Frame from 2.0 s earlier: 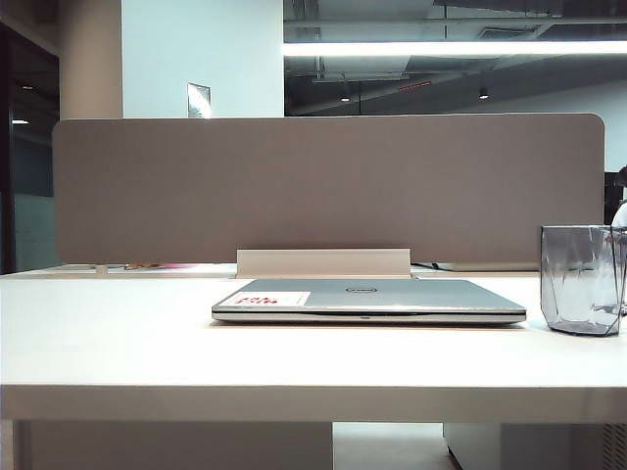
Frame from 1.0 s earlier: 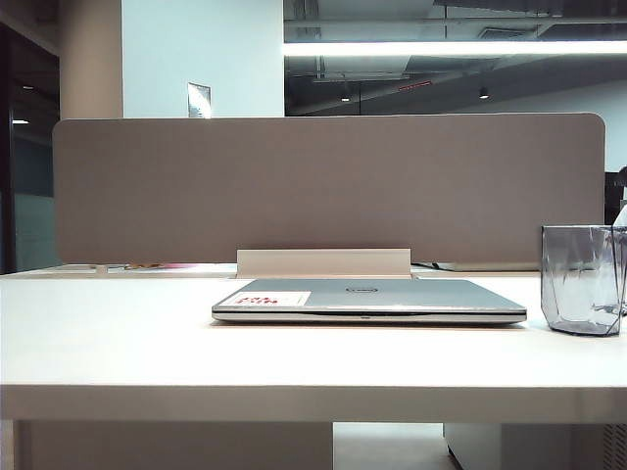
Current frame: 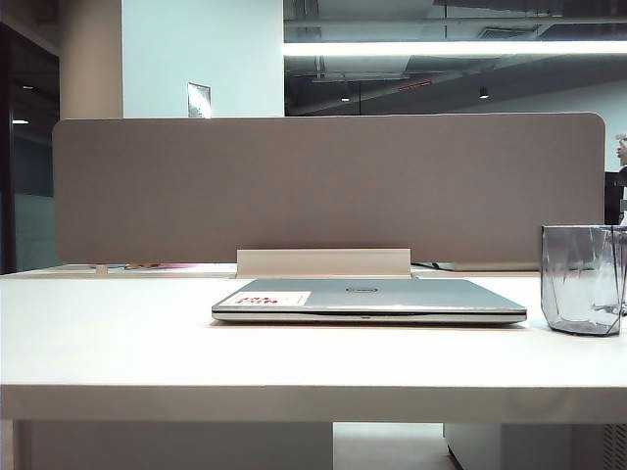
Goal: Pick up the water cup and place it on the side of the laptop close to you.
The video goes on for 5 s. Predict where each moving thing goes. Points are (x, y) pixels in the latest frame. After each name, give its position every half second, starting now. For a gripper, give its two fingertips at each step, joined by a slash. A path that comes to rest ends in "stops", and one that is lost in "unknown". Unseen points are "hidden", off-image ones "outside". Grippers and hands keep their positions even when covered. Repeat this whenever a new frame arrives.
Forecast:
robot's right gripper: outside outside outside outside outside outside outside (622, 265)/outside (625, 274)/outside outside outside

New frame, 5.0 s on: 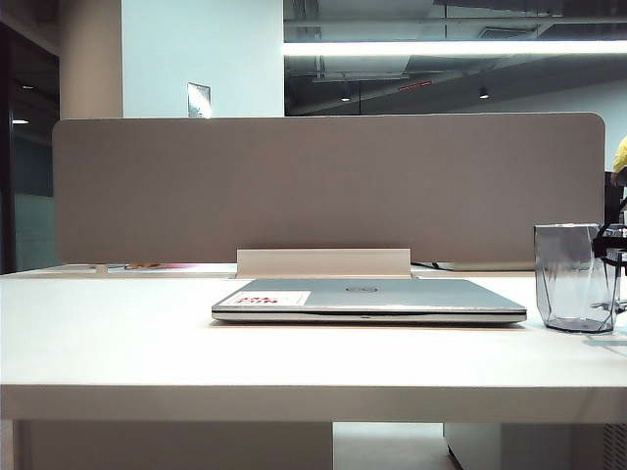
clear faceted cup with handle: (582, 277) (581, 243) (521, 230) (455, 219) (417, 242) (409, 284) (406, 284) (405, 284) (399, 290) (392, 291) (404, 291)
robot's right gripper: outside outside (605, 220)/(608, 220) (513, 216)/(516, 216) (471, 237)/(474, 238) (465, 286)/(468, 286) (461, 289)/(469, 290) (460, 290)/(470, 292) (449, 283)/(470, 286) (438, 280)/(460, 283) (472, 271)/(496, 273)

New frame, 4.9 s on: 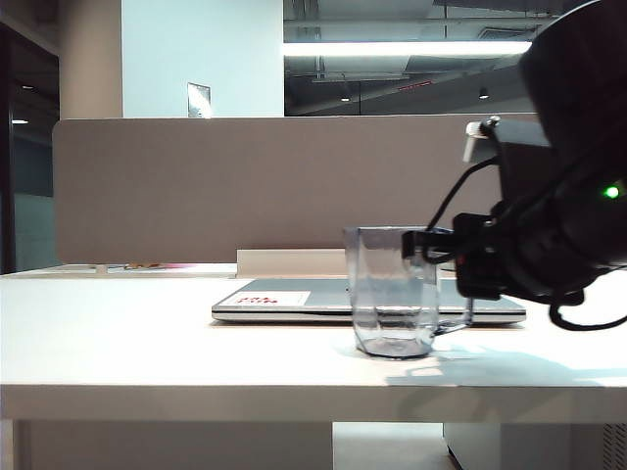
clear faceted cup with handle: (402, 291) (414, 291) stops
robot's right gripper: (461, 281)/(484, 283) (474, 265)/(498, 268) (479, 289)/(504, 290) (562, 232)/(564, 232) (624, 200)/(625, 200) outside outside outside outside outside outside

